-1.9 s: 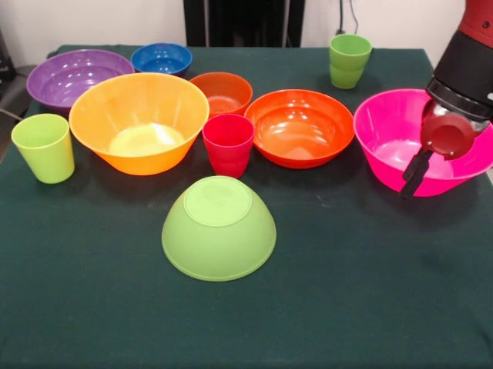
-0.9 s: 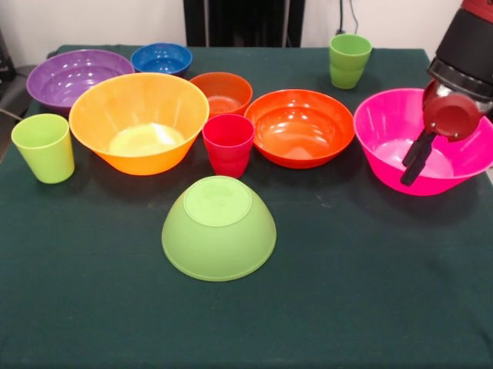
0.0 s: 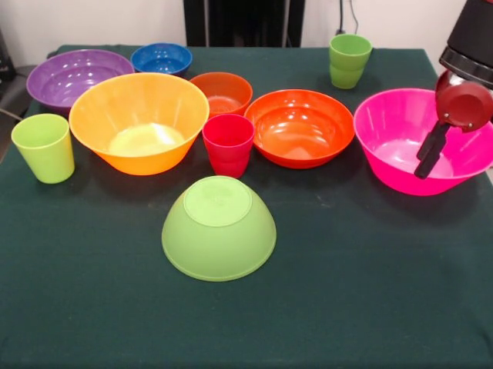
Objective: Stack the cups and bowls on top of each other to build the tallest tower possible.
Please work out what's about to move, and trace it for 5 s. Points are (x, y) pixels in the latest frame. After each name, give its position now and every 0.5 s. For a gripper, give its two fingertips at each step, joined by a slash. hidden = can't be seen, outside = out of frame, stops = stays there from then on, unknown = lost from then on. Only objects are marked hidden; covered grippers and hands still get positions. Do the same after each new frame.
large pink bowl: (426, 141) (426, 141) (426, 141) (425, 140) (426, 140) (417, 150) (393, 153) (364, 142) (329, 141) (307, 139) (273, 126)
gripper: (419, 172)/(419, 159) (422, 178)/(422, 165) (411, 186)/(411, 172) (413, 181)/(413, 176) (421, 177)/(421, 173) (413, 156)/(414, 154) (390, 141)/(390, 141) (353, 123)/(353, 123) (314, 121)/(314, 121) (285, 120)/(285, 120) (249, 106)/(249, 106)

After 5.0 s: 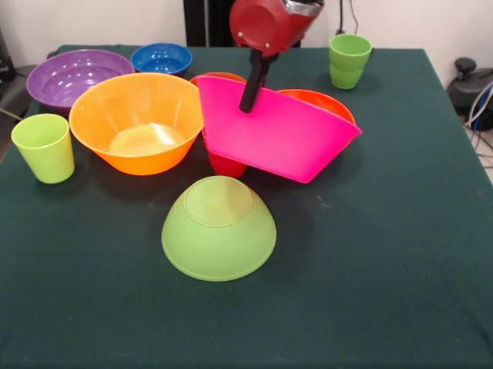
large pink bowl: (274, 127) (265, 120) (250, 124) (234, 130) (225, 138) (230, 147) (233, 151) (240, 154) (267, 149) (299, 140) (310, 130)
shallow red-orange bowl: (299, 128) (299, 128) (299, 128) (299, 128) (299, 128) (302, 127) (305, 126) (307, 125) (315, 117) (324, 102) (328, 91)
red cup: (228, 145) (228, 145) (228, 145) hidden hidden hidden hidden hidden hidden (232, 118) (232, 116)
gripper: (247, 105)/(247, 105) (238, 93)/(238, 93) (226, 103)/(226, 103) (198, 111)/(198, 111) (184, 116)/(184, 116) (197, 134)/(197, 134) (207, 159)/(207, 159) (225, 170)/(225, 170) (249, 159)/(249, 159) (275, 148)/(275, 148) (288, 138)/(288, 138)

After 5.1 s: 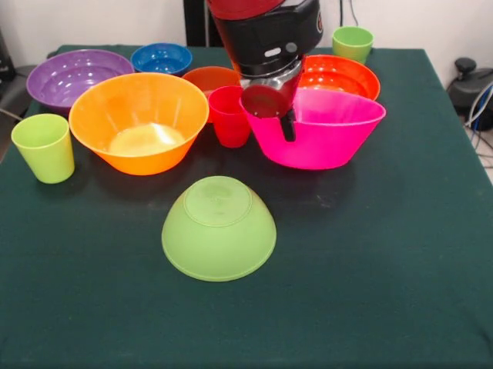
large pink bowl: (312, 128) (293, 92) (182, 66) (145, 77) (147, 73) (144, 44) (128, 39) (137, 65) (154, 121) (162, 183) (174, 210)
gripper: (289, 136)/(289, 136) (260, 97)/(260, 97) (176, 62)/(176, 62) (130, 73)/(130, 73) (125, 73)/(125, 73) (114, 36)/(114, 36) (102, 25)/(102, 25) (113, 51)/(113, 51) (133, 112)/(133, 112) (139, 179)/(139, 179) (148, 216)/(148, 216)

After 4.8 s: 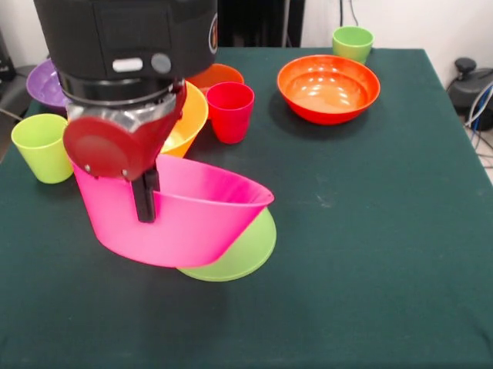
large pink bowl: (169, 209) (185, 211) (189, 210) (196, 208) (211, 200) (194, 189) (184, 183) (199, 178) (217, 176) (219, 181) (223, 184)
gripper: (145, 211)/(145, 211) (162, 218)/(162, 218) (167, 217)/(167, 217) (177, 215)/(177, 215) (196, 209)/(196, 209) (188, 194)/(188, 194) (182, 194)/(182, 194) (198, 202)/(198, 202) (205, 222)/(205, 222) (209, 235)/(209, 235) (216, 238)/(216, 238)

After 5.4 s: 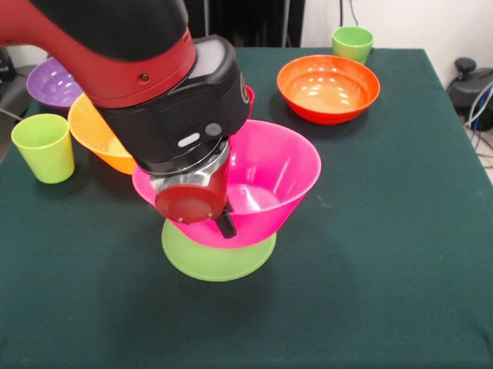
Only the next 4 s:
large pink bowl: (226, 182) (241, 174) (257, 169) (263, 167) (262, 166) (248, 164) (236, 164) (233, 165) (232, 166)
gripper: (226, 228)/(226, 228) (239, 212)/(239, 212) (248, 212)/(248, 212) (249, 213)/(249, 213) (245, 205)/(245, 205) (218, 201)/(218, 201) (189, 210)/(189, 210) (184, 215)/(184, 215) (186, 216)/(186, 216)

